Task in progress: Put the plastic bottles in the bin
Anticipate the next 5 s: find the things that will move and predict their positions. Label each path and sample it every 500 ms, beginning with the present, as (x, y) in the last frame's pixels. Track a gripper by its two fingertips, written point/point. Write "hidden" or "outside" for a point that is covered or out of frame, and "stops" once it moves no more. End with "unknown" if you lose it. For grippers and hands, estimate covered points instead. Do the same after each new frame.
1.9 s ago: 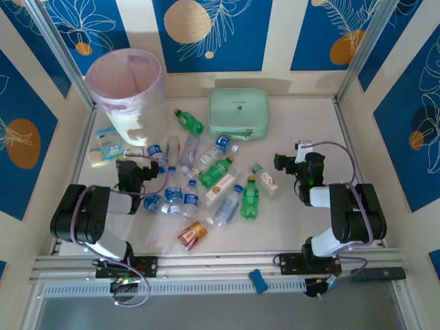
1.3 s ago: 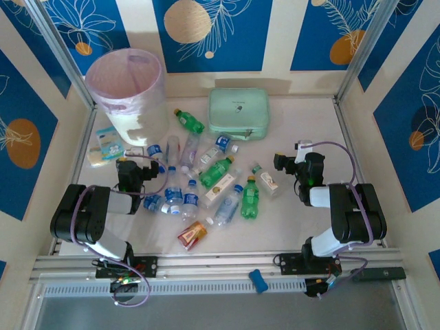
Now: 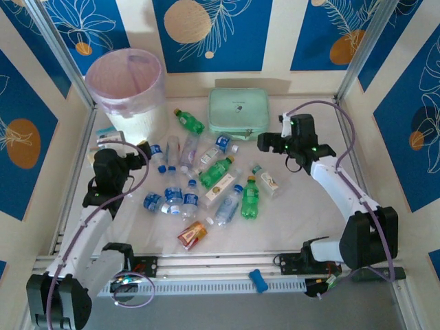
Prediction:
clear bottle with white label and green collar: (266, 180) (266, 180) (265, 180) (267, 169) (268, 150) (256, 146) (251, 148) (247, 151) (227, 133) (181, 92) (137, 73)
robot's left gripper: (117, 147)/(143, 143) (159, 156)/(181, 154) (169, 156)/(191, 154) (172, 156)/(194, 153) (196, 153)/(215, 154) (225, 161)/(243, 164) (238, 159)/(252, 161) (243, 160)/(251, 162) (224, 155)/(234, 156) (175, 99)/(187, 99) (132, 91)/(145, 88)
robot's right gripper: (263, 140)/(286, 139) (255, 173)/(276, 169) (256, 184)/(274, 180) (261, 183)/(273, 181) (256, 147)/(268, 150) (244, 143)/(252, 151) (240, 143)/(248, 152) (240, 142)/(249, 153) (257, 125)/(268, 138) (252, 131)/(265, 144) (250, 134)/(264, 147)

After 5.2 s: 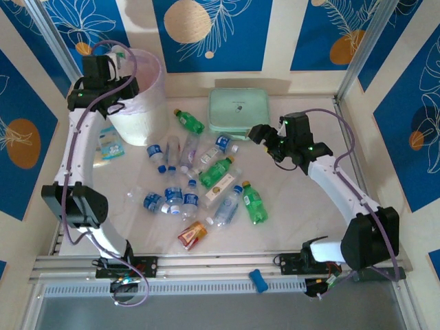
robot's left gripper: (119, 87)/(132, 85) (119, 88)/(132, 86) (115, 86)/(135, 82) (131, 79)/(152, 76) (178, 106)/(199, 105) (188, 129)/(209, 120) (186, 119)/(203, 108) (179, 122)/(193, 111) (180, 130)/(193, 120) (181, 133)/(192, 124) (182, 131)/(192, 125)
robot's right gripper: (252, 135)/(266, 147) (253, 137)/(268, 149) (253, 139)/(268, 151) (253, 139)/(267, 151) (251, 137)/(267, 151) (250, 139)/(266, 152) (250, 141)/(267, 154) (253, 142)/(269, 155) (254, 143)/(271, 156) stops

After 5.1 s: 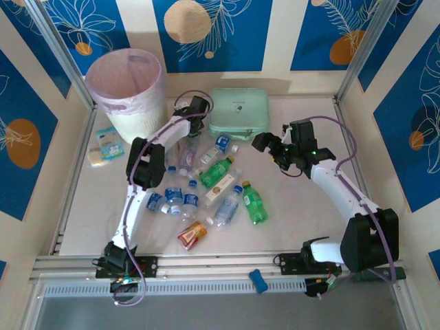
robot's left gripper: (182, 129)/(192, 124) (182, 105)/(195, 102) (175, 84)/(189, 83) (124, 79)/(138, 75) (111, 89)/(125, 83) (109, 86)/(132, 76) (119, 89)/(142, 80) (174, 151)/(193, 147) (190, 175)/(209, 172) stops
robot's right gripper: (255, 144)/(272, 157) (251, 141)/(268, 154) (247, 142)/(264, 154) (243, 141)/(260, 153) (240, 139)/(257, 150) (239, 135)/(257, 147) (243, 141)/(262, 151) (239, 176)/(261, 181) (245, 204)/(268, 202) (249, 213)/(267, 210) (249, 212)/(262, 209)

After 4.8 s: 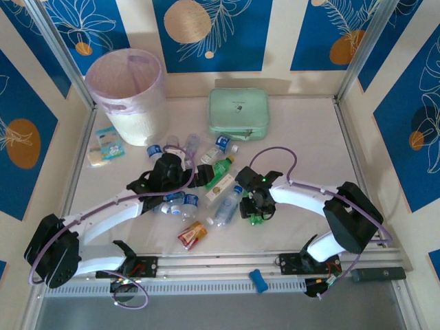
green bottle with yellow cap: (252, 205) (249, 186) (227, 165) (223, 166) (219, 166) (216, 165) (214, 166) (206, 157) (172, 117) (139, 77) (121, 64)
robot's left gripper: (192, 174)/(212, 171) (189, 176)/(209, 173) (191, 162)/(209, 159) (196, 162)/(213, 159) (200, 157)/(214, 155) (207, 158)/(220, 157) (213, 157)/(221, 156) (204, 155)/(213, 153) (170, 121)/(181, 118) (134, 58)/(148, 57) (111, 57)/(125, 54)
robot's right gripper: (248, 214)/(263, 211) (244, 195)/(258, 192) (221, 178)/(231, 174) (214, 178)/(223, 174) (211, 178)/(221, 174) (208, 177)/(217, 173) (207, 179)/(216, 174) (204, 179)/(218, 171) (212, 176)/(229, 169) (221, 173)/(240, 170) (228, 174)/(247, 172)

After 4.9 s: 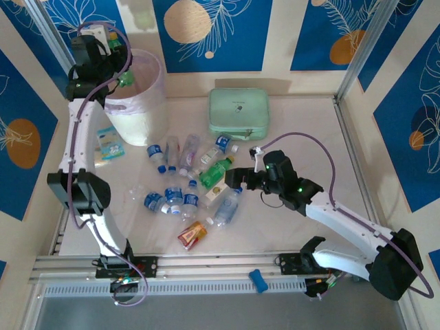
green bottle with yellow cap: (120, 61) (124, 76) (134, 91) hidden hidden hidden hidden hidden hidden hidden hidden
clear bottle with dark blue label: (148, 200) (148, 200) (148, 200) (148, 200) (148, 200) (148, 200) (148, 200) (147, 200) (146, 200) (140, 187) (135, 134)
robot's left gripper: (111, 53)/(124, 50) (117, 70)/(130, 67) (114, 70)/(137, 64) (108, 100)/(132, 92) (127, 176)/(145, 163) (136, 211)/(151, 193) (140, 208)/(152, 189) (144, 206)/(157, 191) (144, 201)/(152, 192) (137, 186)/(146, 178) (134, 123)/(147, 120)

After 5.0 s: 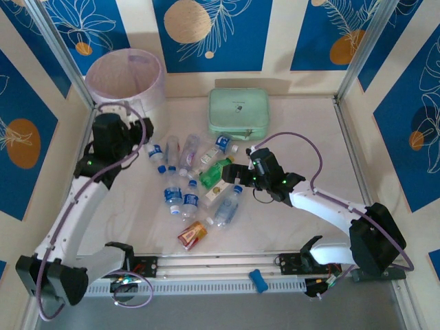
clear bottle with dark blue label: (135, 134) (123, 84) (121, 73) (125, 81) hidden hidden hidden hidden hidden hidden hidden
pale blue bottle with blue cap: (228, 207) (228, 207) (228, 207) (228, 207) (228, 207) (228, 207) (228, 207) (228, 207) (228, 207) (232, 196) (237, 182)
robot's left gripper: (134, 124)/(147, 121) (126, 63)/(141, 63) (111, 52)/(125, 52) (119, 67)/(132, 68) (114, 70)/(141, 71) (126, 70)/(154, 70) (166, 131)/(189, 132) (177, 170)/(197, 170) (177, 173)/(198, 172) (180, 175)/(201, 175) (199, 175)/(216, 176)
robot's right gripper: (226, 172)/(246, 174) (228, 170)/(248, 172) (229, 171)/(250, 173) (231, 171)/(252, 173) (231, 170)/(252, 172) (232, 172)/(253, 176) (231, 185)/(251, 192) (227, 197)/(247, 205) (225, 197)/(240, 204) (226, 196)/(238, 202) (236, 176)/(247, 180)

